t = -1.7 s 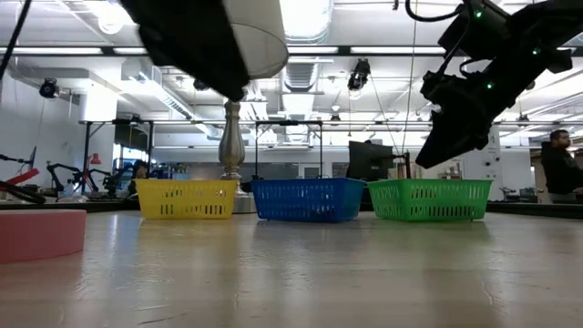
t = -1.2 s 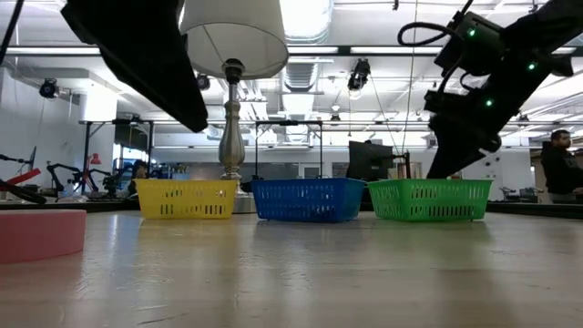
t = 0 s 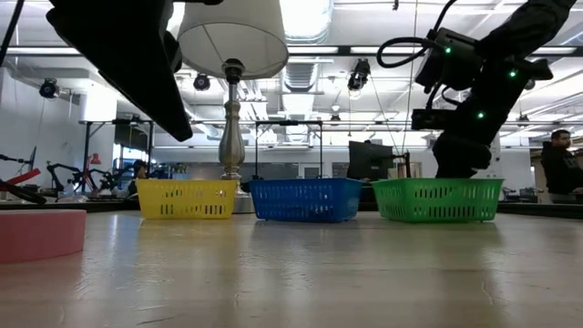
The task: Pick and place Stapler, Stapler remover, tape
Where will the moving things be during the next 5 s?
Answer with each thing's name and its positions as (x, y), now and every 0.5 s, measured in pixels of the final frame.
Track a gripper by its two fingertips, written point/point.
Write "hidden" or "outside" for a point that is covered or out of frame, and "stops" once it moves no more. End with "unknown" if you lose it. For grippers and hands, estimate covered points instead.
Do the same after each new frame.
pink tape roll: (27, 236) (27, 236) (27, 236) (27, 236) (27, 236) (118, 185) (209, 134) (284, 99) (296, 93) (307, 89) (311, 93)
robot's left gripper: (188, 132)/(186, 124) (190, 131)/(189, 123) (193, 129)/(193, 121) (191, 130)/(190, 123) (96, 183)/(79, 184) (32, 236)/(7, 248) (189, 166)/(190, 167) (270, 99)/(276, 99) (284, 95)/(291, 95) (292, 89)/(299, 88) (295, 93)/(302, 92)
robot's right gripper: (434, 201)/(436, 197) (418, 174)/(422, 173) (425, 197)/(426, 193) (416, 184)/(418, 182) (414, 166)/(415, 166) (414, 166)/(416, 166) (386, 137)/(388, 146) (342, 87)/(344, 102) (329, 87)/(330, 104) (313, 68)/(312, 89) (304, 81)/(303, 98)

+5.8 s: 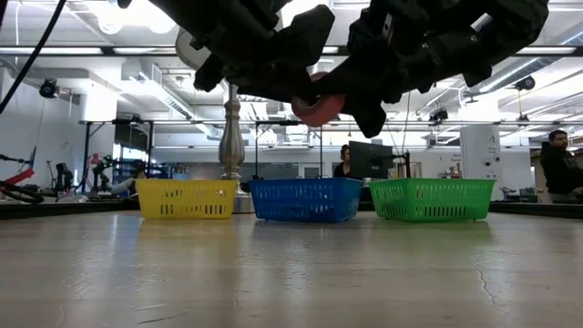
pink tape roll: (318, 99) (373, 118) (428, 133) (439, 172) (440, 179) (441, 185) stops
robot's right gripper: (310, 94)/(310, 105) (372, 114)/(373, 123) (424, 131)/(424, 138) (427, 168)/(430, 175) (424, 167)/(427, 173) (429, 171)/(430, 176) (429, 175)/(431, 178) (441, 159)/(442, 162) (460, 122)/(459, 127) (580, 123)/(567, 133) outside

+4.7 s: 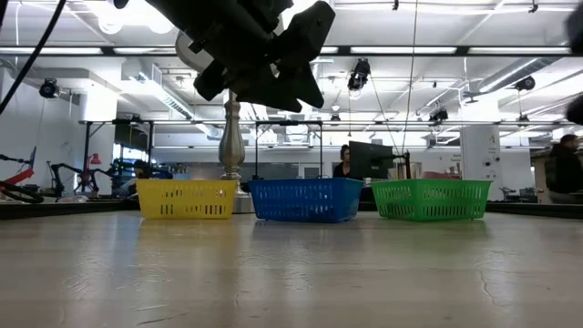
red tape roll: hidden hidden hidden hidden hidden hidden (533, 133) (438, 128) (422, 156) (417, 163) (414, 173)
robot's right gripper: outside outside outside outside outside outside (490, 116)/(483, 110) (423, 116)/(423, 112) (419, 160)/(419, 157) (410, 159)/(412, 153) (412, 169)/(414, 163)

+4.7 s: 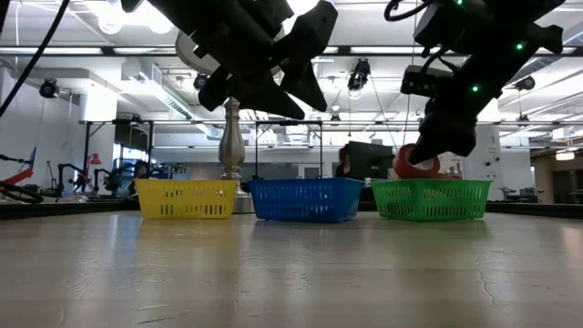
red tape roll: (416, 165) (413, 178) stops
robot's left gripper: (299, 114)/(320, 106) (300, 114)/(320, 106) (300, 114)/(320, 106) (293, 112)/(312, 105) (235, 49)/(245, 43) (202, 21)/(202, 21) (181, 58)/(181, 58) (220, 69)/(220, 69) (244, 86)/(244, 86) (190, 76)/(190, 76) (165, 50)/(165, 49)
robot's right gripper: (411, 161)/(413, 154) (410, 164)/(413, 157) (409, 161)/(412, 154) (421, 118)/(421, 117) (455, 63)/(452, 65) (479, 43)/(479, 43) (514, 27)/(514, 27) (491, 50)/(491, 50) (478, 66)/(478, 66) stops

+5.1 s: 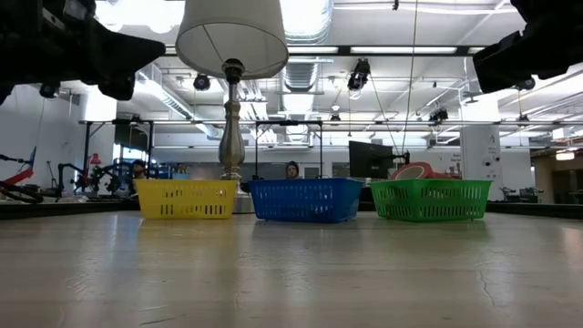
robot's left gripper: (164, 47)/(164, 46) (160, 53)/(160, 53) (152, 48)/(151, 48) (142, 49)/(142, 48) (137, 52)/(136, 52) (136, 54)/(136, 53) (138, 61)/(138, 61) (136, 88)/(135, 88) stops
robot's right gripper: (478, 70)/(478, 70) (484, 76)/(484, 76) (495, 69)/(495, 69) (500, 66)/(500, 66) (494, 66)/(494, 66) (484, 63)/(484, 63) stops

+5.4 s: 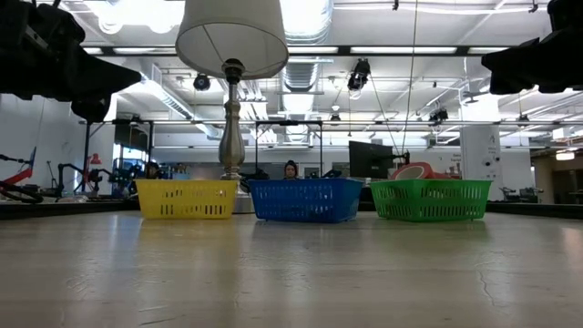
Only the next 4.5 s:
robot's right gripper: (483, 63)/(483, 63) (483, 62)/(483, 62) (484, 34)/(484, 34) (482, 69)/(482, 69) (480, 91)/(480, 91) (480, 97)/(479, 97) stops

